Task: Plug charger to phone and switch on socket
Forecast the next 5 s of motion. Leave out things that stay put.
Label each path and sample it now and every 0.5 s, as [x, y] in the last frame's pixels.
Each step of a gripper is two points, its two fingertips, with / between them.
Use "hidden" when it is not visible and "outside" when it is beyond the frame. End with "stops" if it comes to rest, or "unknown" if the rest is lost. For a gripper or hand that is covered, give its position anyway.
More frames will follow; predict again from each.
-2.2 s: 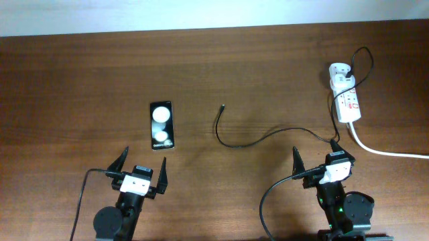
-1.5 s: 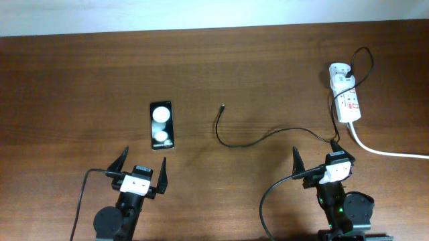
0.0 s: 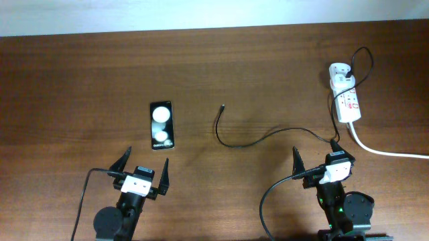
robot's left gripper: [131, 149]/[167, 159] [130, 147]/[166, 158] [126, 144]/[164, 155] [126, 144]/[164, 154] [126, 118]/[165, 130] [153, 90]/[184, 103] [157, 91]/[186, 102] [133, 89]/[167, 89] [141, 110]/[172, 107] [147, 129]/[176, 127] [148, 130]/[177, 128]

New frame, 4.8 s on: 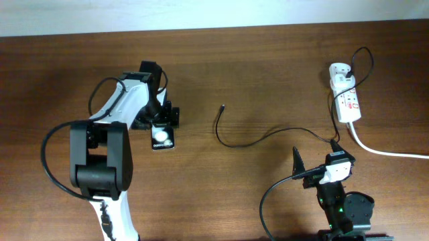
black smartphone: [162, 125] [162, 125] [162, 125] [165, 125] [166, 126] [166, 131] [171, 130] [185, 117] [198, 109] [210, 97] [216, 93]
robot's left gripper: [147, 129]/[176, 128] [149, 130]/[175, 127] [153, 130]/[175, 128] [157, 130]/[179, 129] [157, 130]/[179, 130] [157, 134]/[179, 134] [162, 135]/[184, 133] [178, 119]/[198, 116] [193, 114]/[210, 107] [208, 103]/[216, 92] [213, 102]/[217, 83]

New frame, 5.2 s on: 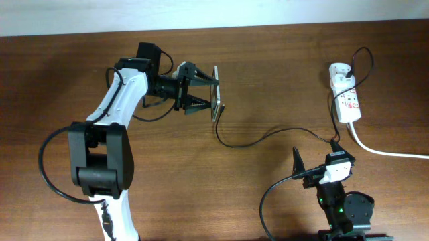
black smartphone: [216, 94] [216, 94] [217, 93] [217, 91] [217, 91] [217, 91] [217, 91] [213, 93] [195, 101] [208, 105] [220, 109]
robot's left gripper: [213, 103]/[217, 82] [214, 104]/[217, 80] [214, 105]/[217, 79] [214, 104]/[217, 78] [214, 104]/[217, 78] [214, 104]/[217, 78] [214, 104]/[217, 78] [214, 105]/[217, 79] [193, 112]/[200, 89] [199, 111]/[207, 88] [216, 118]/[225, 95]
robot's right gripper: [295, 148]/[330, 140] [295, 148]/[330, 140] [295, 148]/[330, 140] [295, 148]/[330, 140] [295, 148]/[330, 140] [295, 148]/[330, 140] [295, 148]/[330, 140] [293, 150]/[325, 145] [282, 135]/[311, 129] [252, 114]/[267, 117] [227, 113]/[240, 116]

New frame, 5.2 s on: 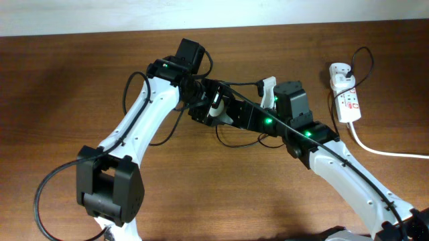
black smartphone: [225, 111] [224, 113] [245, 99] [259, 80] [256, 67] [249, 61] [240, 60] [207, 63] [162, 72] [155, 76] [155, 77]
robot's left gripper: [224, 122]/[233, 99] [224, 121]/[233, 98] [230, 102]/[230, 102] [245, 63]/[253, 55] [244, 53]/[252, 42] [240, 50]/[245, 40] [241, 45]/[242, 45] [193, 59]/[193, 59] [152, 63]/[153, 62] [151, 67]/[152, 66] [152, 68]/[152, 67]
robot's right gripper: [228, 111]/[239, 114] [232, 113]/[232, 113] [245, 105]/[245, 105] [274, 62]/[274, 63] [260, 64]/[260, 64] [249, 65]/[249, 66] [248, 64]/[247, 66] [231, 91]/[237, 101] [235, 118]/[248, 121] [221, 107]/[230, 110] [215, 114]/[222, 116]

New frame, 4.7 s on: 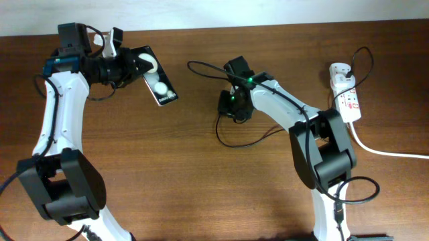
black smartphone: [155, 76] [156, 78] [155, 80] [166, 74] [185, 64] [194, 67] stops
black charger cable: [304, 129] [304, 129] [302, 125] [297, 122] [290, 120] stops
robot's left gripper: [151, 67]/[152, 66] [152, 68]/[152, 68] [151, 70]/[152, 70] [182, 65]/[182, 65] [184, 52]/[184, 52] [193, 55]/[193, 55] stops
robot's right gripper: [221, 112]/[229, 115] [216, 114]/[222, 116] [213, 111]/[213, 111] [245, 118]/[245, 118] [206, 122]/[206, 122] [204, 121]/[204, 121] [205, 120]/[205, 120] [205, 120]/[205, 119] [205, 118]/[205, 118] [207, 116]/[207, 116] [205, 113]/[205, 113]

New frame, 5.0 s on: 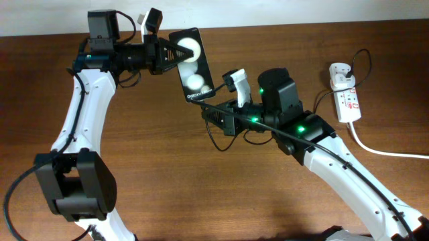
black smartphone: [192, 65] [194, 74] [186, 100] [193, 95] [193, 99] [195, 117] stops
black charger cable: [290, 120] [290, 122] [287, 127] stops
robot's left gripper: [192, 54]/[192, 54] [196, 56]/[196, 56] [184, 92]/[184, 92] [195, 87]/[196, 87] [195, 96]/[196, 96] [197, 109]/[198, 109] [189, 112]/[201, 107] [175, 109]/[195, 103] [142, 35]/[177, 34] stops
robot's right gripper: [205, 113]/[205, 113] [208, 118]/[212, 116] [210, 126]/[218, 124] [210, 126]/[218, 124] [212, 128]/[220, 126] [216, 130]/[224, 128] [217, 130]/[225, 128] [219, 133]/[228, 131] [274, 130]/[282, 131] [387, 88]/[388, 89] [371, 93]/[371, 93]

